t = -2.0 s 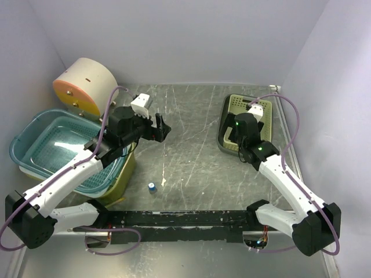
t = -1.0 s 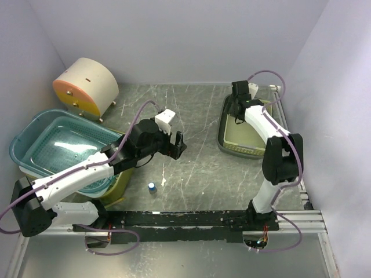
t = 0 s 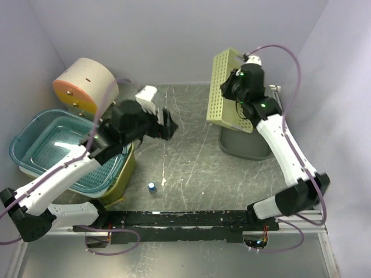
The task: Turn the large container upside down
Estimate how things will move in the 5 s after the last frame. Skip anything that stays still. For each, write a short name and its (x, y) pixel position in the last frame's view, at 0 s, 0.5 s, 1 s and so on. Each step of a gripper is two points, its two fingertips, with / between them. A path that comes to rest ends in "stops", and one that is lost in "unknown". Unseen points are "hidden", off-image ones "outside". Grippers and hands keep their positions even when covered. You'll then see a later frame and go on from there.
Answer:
light green perforated basket: (234, 93) (177, 98) (149, 99) (151, 110) (159, 109) (164, 110) (166, 112) (166, 112) (166, 112) (164, 112) (161, 111)
dark gray tray: (247, 127) (247, 127) (247, 127) (247, 127) (247, 127) (247, 127) (247, 127) (242, 124) (223, 114) (220, 119) (225, 129)
robot's left gripper: (157, 119)/(177, 125) (126, 98)/(147, 99) (125, 101)/(146, 102) (132, 107)/(152, 108) (142, 113)/(161, 116) (151, 117)/(168, 121) (154, 128)/(171, 132) (152, 126)/(169, 131) (153, 125)/(170, 131) (157, 126)/(173, 132) (157, 126)/(174, 131)
robot's right gripper: (222, 86)/(223, 86) (178, 93)/(179, 93) (153, 91)/(153, 92) (166, 101)/(166, 102) (174, 95)/(175, 105) (193, 84)/(208, 93) (218, 117)/(233, 121) (221, 109)/(222, 109) (221, 97)/(221, 97) (223, 104)/(222, 105) (250, 106)/(251, 119)

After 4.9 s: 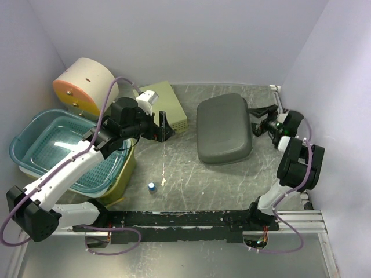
dark gray tray: (224, 129) (228, 131) (228, 131) (225, 127) (220, 109) stops
translucent teal tub: (69, 152) (69, 152) (69, 152) (69, 152) (69, 152) (69, 152) (64, 137) (67, 103) (143, 98) (186, 126) (210, 139)
robot's left gripper: (158, 127)/(174, 132) (153, 124)/(172, 127) (133, 120)/(155, 121) (123, 123)/(145, 122) (102, 131)/(123, 124) (100, 137)/(117, 130) (100, 129)/(101, 129) (99, 110)/(101, 109) (155, 113)/(156, 113) (198, 144)/(198, 145) (202, 153)/(203, 153)
robot's right gripper: (247, 109)/(246, 122) (258, 114)/(272, 125) (239, 142)/(257, 152) (217, 144)/(230, 155) (202, 122)/(214, 130) (214, 121)/(229, 128) (217, 125)/(233, 132) (220, 118)/(237, 125) (240, 103)/(259, 114) (271, 104)/(291, 120) (270, 103)/(294, 115)

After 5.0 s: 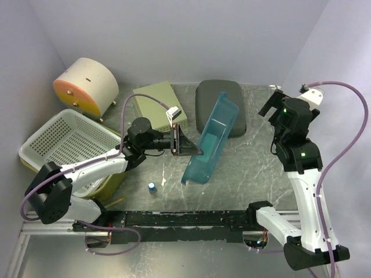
light green perforated basket: (161, 111) (161, 111) (161, 111) (161, 111) (161, 111) (161, 111) (156, 111) (141, 109) stops
dark gray tray: (220, 109) (220, 109) (220, 109) (220, 109) (220, 108) (220, 108) (205, 105) (191, 105) stops
translucent teal tub: (210, 139) (229, 158) (248, 162) (244, 165) (248, 168) stops
robot's left gripper: (203, 153)/(203, 153) (221, 164)/(221, 163) (236, 161)/(236, 159) (218, 170)/(223, 163) (211, 157)/(224, 160) (182, 139)/(198, 145) (163, 142)/(181, 146) (165, 144)/(183, 148) (171, 149)/(188, 154) (174, 151)/(190, 157) (174, 153)/(190, 159)
robot's right gripper: (270, 103)/(293, 115) (278, 103)/(303, 116) (283, 103)/(308, 117) (267, 112)/(291, 124) (241, 116)/(261, 125) (246, 100)/(260, 111) (220, 101)/(233, 109) (228, 96)/(243, 105) (223, 138)/(242, 148) (222, 167)/(241, 180) (228, 178)/(246, 192)

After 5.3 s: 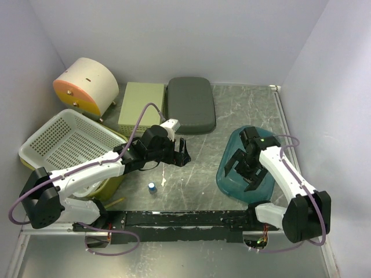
translucent teal tub: (248, 164) (254, 139) (258, 118) (259, 114) (258, 111) (257, 108) stops
white perforated basket: (72, 152) (72, 152) (72, 152) (72, 152) (72, 152) (72, 152) (73, 152) (79, 148) (87, 143) stops
robot's left gripper: (174, 154)/(190, 159) (175, 154)/(191, 160) (166, 137)/(184, 142) (145, 140)/(165, 141) (109, 140)/(128, 134) (101, 145)/(115, 137) (108, 134)/(115, 130) (107, 131)/(111, 129) (114, 103)/(117, 101) (137, 102)/(138, 102) (96, 121)/(119, 113)
robot's right gripper: (227, 176)/(245, 190) (235, 158)/(254, 167) (232, 127)/(251, 133) (256, 130)/(273, 141) (251, 122)/(266, 133) (242, 108)/(258, 117) (237, 109)/(254, 118) (236, 110)/(252, 119) (234, 109)/(249, 118) (216, 103)/(230, 110) (212, 105)/(226, 110)

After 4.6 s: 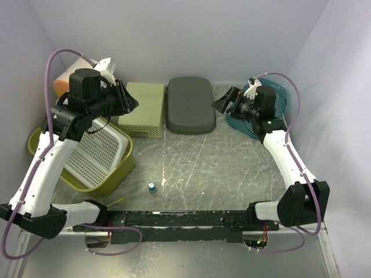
white perforated basket: (88, 143) (88, 143) (87, 139) (87, 118) (102, 72) (170, 96) (209, 134) (224, 156) (237, 167) (241, 172) (242, 174)
robot's left gripper: (132, 103)/(138, 103) (93, 125)/(115, 116) (99, 131)/(109, 126) (95, 120)/(95, 120) (95, 87)/(96, 87) (153, 107)/(154, 107) (194, 138)/(194, 138) (207, 149)/(207, 149) (216, 157)/(216, 156) (217, 153)/(227, 150) (198, 133)/(214, 135)
robot's right gripper: (213, 104)/(227, 110) (212, 105)/(226, 111) (212, 107)/(226, 113) (211, 108)/(226, 114) (219, 93)/(235, 99) (267, 83)/(287, 99) (283, 83)/(303, 102) (281, 84)/(301, 102) (279, 85)/(300, 102) (276, 86)/(297, 103) (247, 99)/(269, 106)

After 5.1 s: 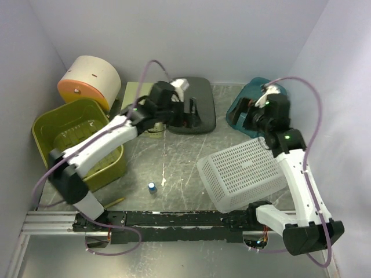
white perforated basket: (242, 174) (242, 174) (258, 169) (262, 170) stops
large olive green tub: (79, 147) (79, 147) (79, 147) (78, 147) (78, 128) (92, 111) (145, 96) (167, 116) (172, 143) (173, 151) (174, 154)
robot's left gripper: (184, 121)/(201, 123) (120, 131)/(140, 126) (111, 142)/(130, 136) (117, 145)/(122, 143) (103, 131)/(104, 131) (112, 122)/(113, 122) (138, 119)/(139, 119) (147, 133)/(147, 133) (149, 150)/(149, 150) (151, 153)/(151, 153) (152, 155)/(152, 155)
robot's right gripper: (227, 116)/(247, 120) (172, 168)/(192, 162) (208, 151)/(228, 155) (204, 141)/(224, 146) (205, 139)/(226, 143) (206, 132)/(227, 136) (223, 119)/(245, 126) (251, 102)/(274, 115) (231, 94)/(254, 100) (222, 104)/(238, 109) (219, 119)/(224, 135)

